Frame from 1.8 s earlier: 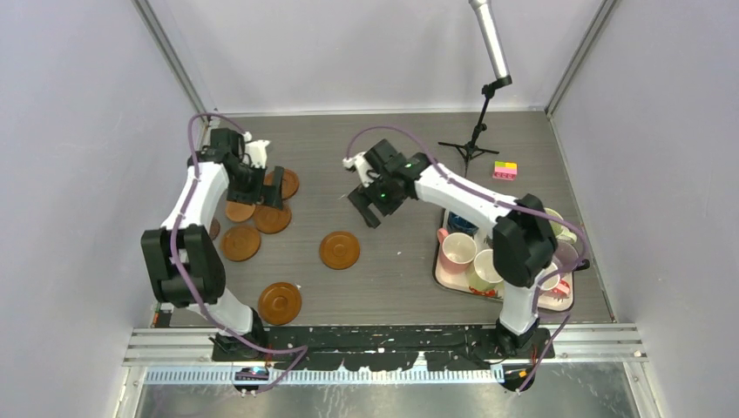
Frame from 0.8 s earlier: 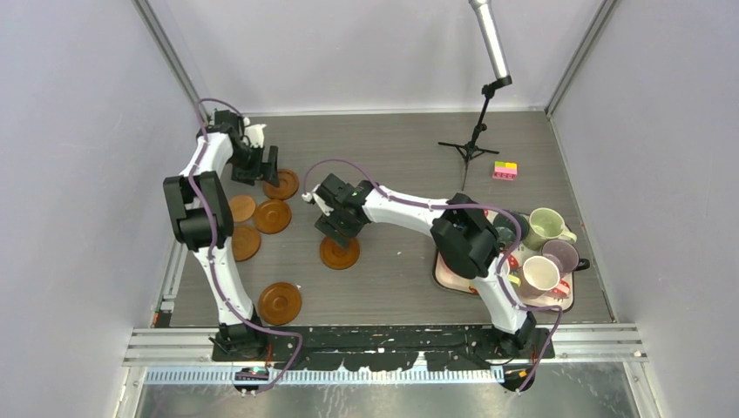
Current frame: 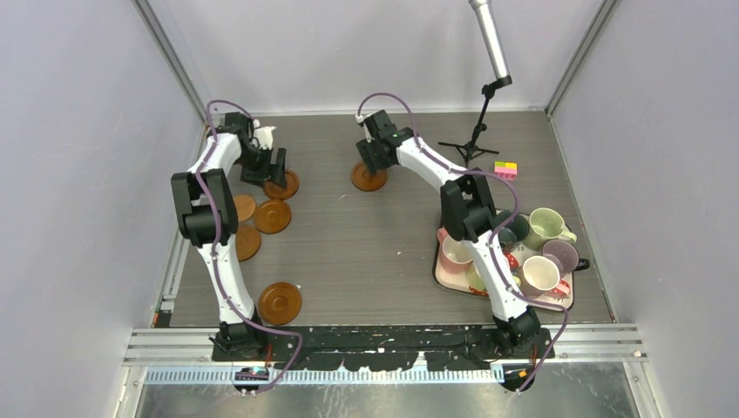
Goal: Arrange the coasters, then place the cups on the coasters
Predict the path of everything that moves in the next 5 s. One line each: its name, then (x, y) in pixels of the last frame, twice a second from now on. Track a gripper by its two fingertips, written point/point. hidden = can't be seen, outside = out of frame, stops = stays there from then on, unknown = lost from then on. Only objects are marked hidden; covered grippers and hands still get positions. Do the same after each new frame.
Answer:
brown wooden coaster: (368, 176) (371, 173) (371, 173) (370, 171) (370, 165) (365, 157) (362, 150) stops
brown wooden coaster: (282, 184) (282, 184) (282, 184) (287, 181) (296, 175) (301, 164) (305, 154) stops
robot's left gripper: (264, 185)/(285, 186) (257, 185)/(280, 187) (258, 193)/(283, 197) (267, 189)/(293, 194) (279, 183)/(301, 186) (289, 161)/(310, 164) (290, 159)/(311, 162) (287, 164)/(311, 168) (227, 194)/(251, 196) (258, 200)/(276, 209) (267, 205)/(277, 213)
robot's right gripper: (371, 172)/(388, 163) (367, 172)/(391, 162) (371, 182)/(396, 173) (376, 193)/(400, 183) (367, 182)/(388, 174) (361, 173)/(380, 165) (357, 164)/(376, 157) (354, 170)/(378, 161) (325, 189)/(348, 175) (359, 197)/(382, 187) (389, 194)/(412, 185)

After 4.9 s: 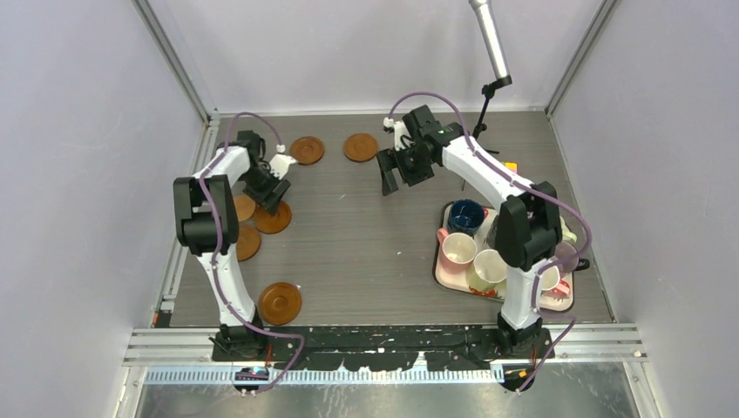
brown wooden coaster: (273, 216) (312, 211) (352, 196) (359, 188) stops
brown wooden coaster: (240, 242) (240, 242) (240, 242) (240, 242) (240, 242) (240, 242) (240, 242) (244, 242) (283, 233) (300, 215) (307, 197)
robot's left gripper: (264, 204)/(275, 214) (308, 202)/(315, 210) (345, 182)/(353, 189) (349, 175)/(361, 184) (284, 172)/(305, 184) (227, 225)/(246, 230) (225, 231)/(242, 237) (232, 234)/(242, 239) (273, 228)/(281, 234) (290, 203)/(299, 206) (293, 190)/(302, 193)
robot's right gripper: (385, 193)/(409, 184) (413, 195)/(438, 188) (421, 194)/(446, 188) (420, 193)/(446, 188) (419, 193)/(444, 188) (420, 198)/(445, 192) stops

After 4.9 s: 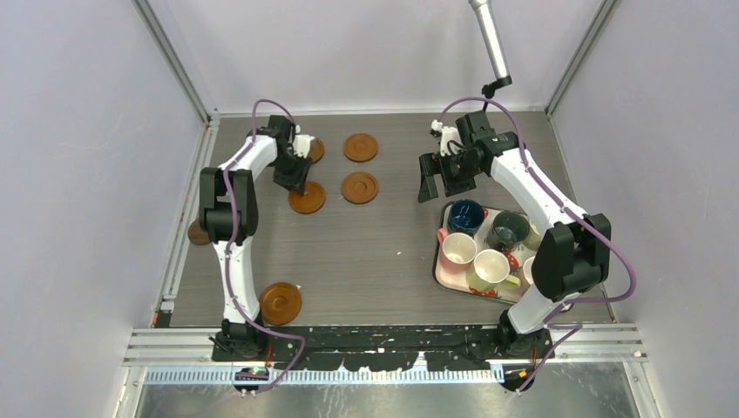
brown wooden coaster: (279, 303) (279, 303) (279, 303) (279, 303) (279, 303) (279, 303) (277, 305) (286, 292) (309, 260) (327, 238) (334, 231)
robot's left gripper: (293, 190)/(302, 193) (291, 187)/(301, 191) (283, 180)/(304, 189) (267, 242)/(281, 262) (272, 264)/(281, 289) (276, 266)/(281, 294) (277, 267)/(279, 296) (283, 268)/(287, 284) (304, 239)/(311, 251) (322, 213)/(331, 224) (323, 211)/(335, 226)

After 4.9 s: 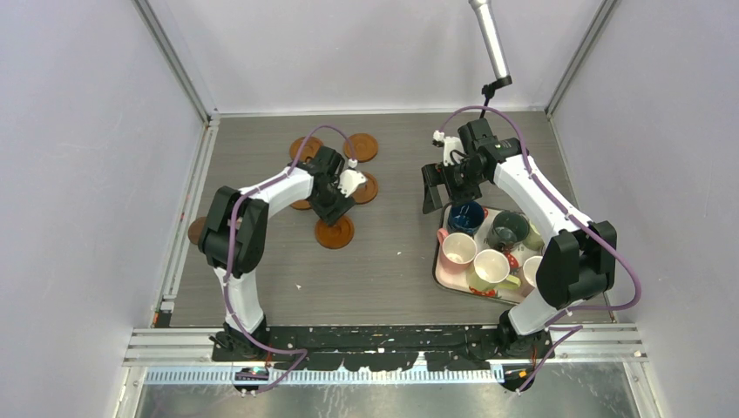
small light orange coaster: hidden (240, 208) (240, 208) (255, 232) (269, 257) (301, 273) (342, 278) (363, 275) (371, 271) stops
robot's left gripper: (323, 211)/(334, 225) (298, 192)/(315, 207) (228, 198)/(246, 205) (233, 201)/(246, 206) (256, 237)/(264, 246) (301, 266)/(303, 280) (347, 267)/(348, 281) (375, 253)/(378, 267) (361, 230)/(368, 249) (229, 211)/(249, 220) (197, 232)/(218, 235)
robot's right gripper: (425, 211)/(451, 205) (425, 211)/(451, 205) (424, 212)/(451, 205) (425, 212)/(451, 205) (425, 213)/(451, 206) (428, 210)/(454, 204) (439, 197)/(466, 192) (449, 192)/(476, 189) (441, 195)/(467, 192) (392, 243)/(410, 226) (375, 260)/(388, 244)

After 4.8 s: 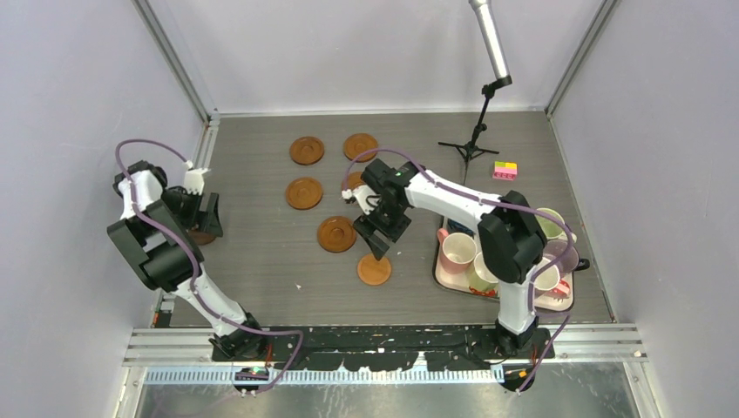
small dark walnut coaster: (203, 230) (203, 230) (205, 230) (213, 235) (238, 250) (280, 268) (294, 271) (298, 269) (298, 269) (298, 269) hidden
robot's left gripper: (202, 230)/(223, 233) (188, 227)/(210, 231) (187, 225)/(206, 228) (197, 229)/(210, 233) (224, 241)/(234, 248) (276, 257)/(282, 268) (291, 256)/(298, 267) (290, 255)/(299, 269) (304, 212)/(317, 238) (382, 197)/(380, 230) (430, 225)/(417, 251)
robot's right gripper: (378, 257)/(393, 241) (375, 265)/(385, 252) (373, 268)/(383, 254) (377, 249)/(390, 235) (384, 240)/(399, 228) (391, 232)/(406, 221) (398, 225)/(415, 214) (407, 219)/(425, 208) (425, 205)/(445, 194) (474, 174)/(500, 174) (504, 162)/(526, 170)

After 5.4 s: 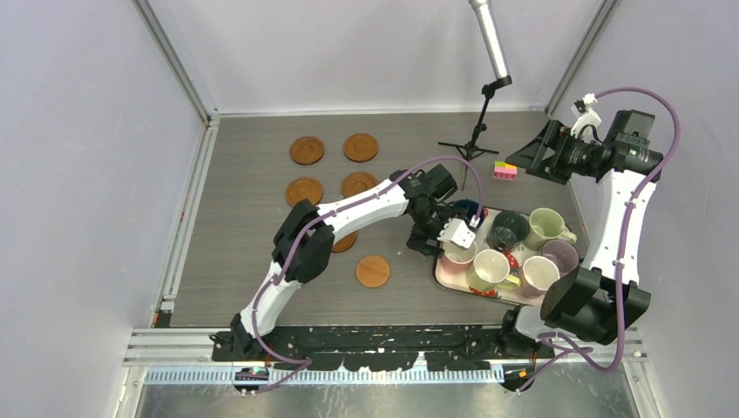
pink mug: (457, 252) (458, 253) (455, 251) (416, 215) (316, 135) (298, 136) (301, 137) stops
robot's left gripper: (443, 230)/(429, 255) (443, 246)/(437, 257) (437, 254)/(436, 258) (413, 216)/(414, 220) (300, 145)/(304, 146) (294, 150)/(299, 150) (294, 150)/(298, 150) (298, 149)/(302, 149) (297, 150)/(303, 150) (286, 143)/(310, 145) (290, 127)/(322, 136)
robot's right gripper: (508, 160)/(527, 169) (507, 159)/(525, 169) (506, 162)/(523, 173) (501, 169)/(518, 180) (474, 183)/(496, 187) (472, 185)/(493, 189) (471, 184)/(492, 188) (471, 184)/(491, 188) (471, 184)/(491, 188) (471, 184)/(491, 188) (476, 191)/(499, 194)

